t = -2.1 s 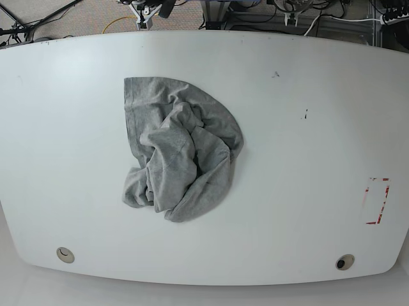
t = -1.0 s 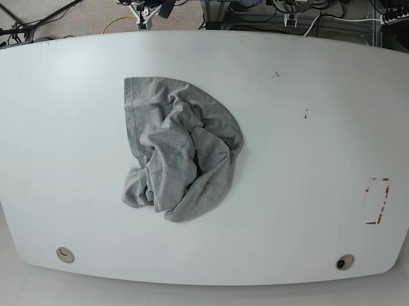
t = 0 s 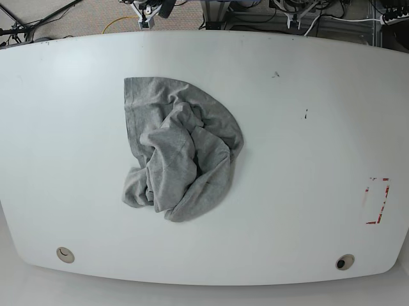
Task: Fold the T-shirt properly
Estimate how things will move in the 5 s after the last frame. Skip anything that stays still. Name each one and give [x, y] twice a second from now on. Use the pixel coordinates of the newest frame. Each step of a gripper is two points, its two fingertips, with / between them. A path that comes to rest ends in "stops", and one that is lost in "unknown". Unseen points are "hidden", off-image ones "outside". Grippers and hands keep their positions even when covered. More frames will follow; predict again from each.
robot's left gripper: [299, 10]/[280, 8] [304, 4]/[284, 1] outside [326, 4]/outside [336, 36]/[300, 29] [296, 66]/[259, 55] [269, 91]/[234, 84] [272, 114]/[237, 107] [253, 113]/[219, 108] [245, 126]/[211, 122] [228, 134]/[209, 134]
robot's right gripper: [166, 6]/[160, 6] [162, 2]/[156, 2] outside outside [149, 5]/[141, 6] [142, 37]/[134, 38] [140, 60]/[132, 61] [141, 73]/[132, 73] [142, 79]/[126, 81] [137, 77]/[121, 79] [132, 79]/[116, 80]

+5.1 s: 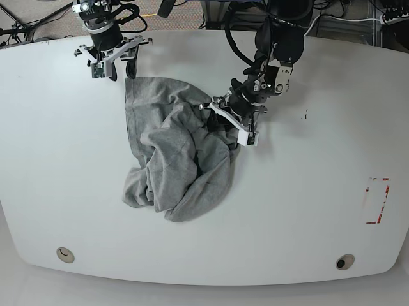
grey T-shirt: [179, 147] [191, 136] [219, 123] [236, 117] [238, 116] [239, 115] [240, 114] [240, 113] [240, 113] [240, 122] [258, 147]
robot's left gripper: [224, 132]/[214, 132] [241, 121]/[240, 121] [278, 122]/[277, 122] [294, 123]/[294, 123] [294, 116]/[293, 116] [293, 113]/[293, 113] [293, 113]/[293, 113] [293, 113]/[292, 113] [293, 113]/[292, 113] [301, 120]/[301, 119] [325, 154]/[324, 154]
robot's right gripper: [132, 80]/[116, 81] [133, 108]/[117, 109] [147, 152]/[130, 154] [203, 157]/[189, 166] [218, 175]/[201, 189] [215, 174]/[199, 187] [223, 172]/[209, 188] [228, 172]/[215, 190] [229, 181]/[228, 182] [203, 215]/[202, 215] [170, 241]/[170, 242]

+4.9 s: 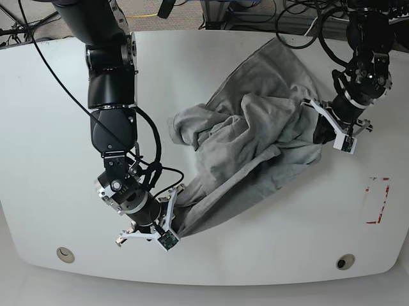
grey T-shirt: [253, 136] [277, 189] [279, 215] [281, 240] [269, 219] [253, 187] [238, 154] [233, 146] [231, 145] stops
robot's left gripper: [318, 146]/[317, 146] [366, 197]/[365, 197] outside outside [365, 183]/[365, 183] [345, 121]/[345, 121] [339, 96]/[338, 95] [358, 99]/[332, 87] [379, 108]/[355, 105] [362, 119]/[339, 116] [347, 117]/[345, 117]
robot's right gripper: [176, 237]/[176, 237] [154, 279]/[153, 280] outside outside [114, 220]/[113, 221] [120, 143]/[119, 144] [122, 103]/[121, 103] [120, 95]/[119, 95] [121, 95]/[120, 95] [120, 94]/[119, 94] [114, 98]/[114, 98]

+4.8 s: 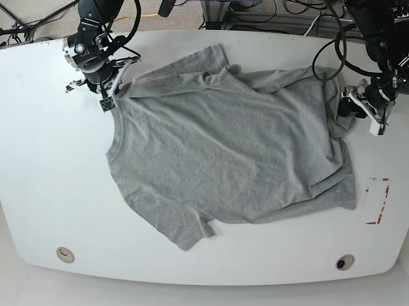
grey T-shirt: [229, 144] [230, 142] [230, 141] [230, 141] [230, 141] [230, 140] [228, 137] [224, 128] [240, 119] [243, 121] [242, 130]
robot's left gripper: [356, 120]/[341, 119] [357, 100]/[356, 100] [363, 93]/[361, 93] [365, 95]/[364, 94] [365, 95]/[364, 94] [369, 93]/[367, 92] [369, 93]/[367, 92] [371, 94]/[370, 94] [404, 78]/[403, 77] [400, 87]/[399, 87] [391, 112]/[390, 112]
robot's right gripper: [114, 96]/[113, 96] [121, 98]/[120, 99] [131, 75]/[110, 78] [128, 70]/[114, 68] [130, 100]/[117, 97] [145, 94]/[135, 92] [137, 81]/[137, 81] [125, 56]/[124, 57] [124, 57]/[124, 57] [124, 63]/[124, 64] [123, 94]/[122, 94]

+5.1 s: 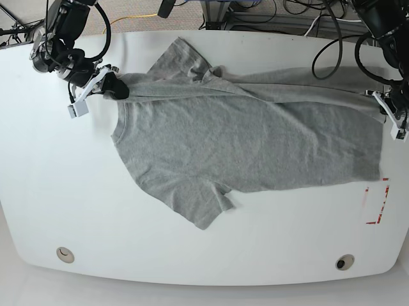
robot's left gripper: [387, 115]/[386, 114] [377, 126]/[376, 126] [385, 132]/[363, 127] [403, 137]/[381, 135] [404, 133]/[382, 130] [403, 127]/[380, 124] [402, 123]/[380, 120] [402, 121]/[380, 117] [405, 125]/[382, 120] [405, 125]/[382, 120] [403, 120]/[381, 115]
robot's right gripper: [123, 98]/[122, 98] [119, 110]/[118, 110] [121, 108]/[102, 110] [137, 73]/[118, 74] [130, 71]/[109, 73] [148, 63]/[127, 70] [173, 64]/[152, 70] [178, 76]/[161, 81] [167, 72]/[166, 72] [161, 81]/[160, 81] [151, 122]/[151, 122]

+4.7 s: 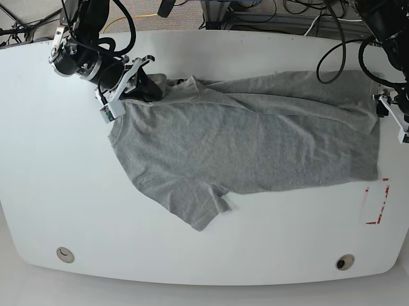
grey T-shirt: [241, 138] [240, 138] [239, 139] [238, 139] [238, 139] [238, 139] [239, 139] [237, 137] [229, 131] [219, 122] [211, 115]
robot's left gripper: [404, 123]/[381, 119] [402, 115]/[380, 110] [402, 116]/[379, 111] [390, 102]/[367, 98] [376, 103]/[352, 98] [376, 99]/[352, 95] [373, 94]/[350, 91] [361, 92]/[359, 92] [366, 101]/[364, 100] [370, 89]/[368, 88] [375, 83]/[364, 77]
robot's right gripper: [157, 98]/[157, 98] [144, 126]/[144, 126] [142, 132]/[123, 138] [114, 102]/[90, 108] [117, 86]/[95, 89] [131, 89]/[110, 92] [136, 88]/[115, 92] [124, 85]/[122, 86] [104, 86]/[102, 86] [97, 66]/[95, 67] [95, 63]/[94, 64]

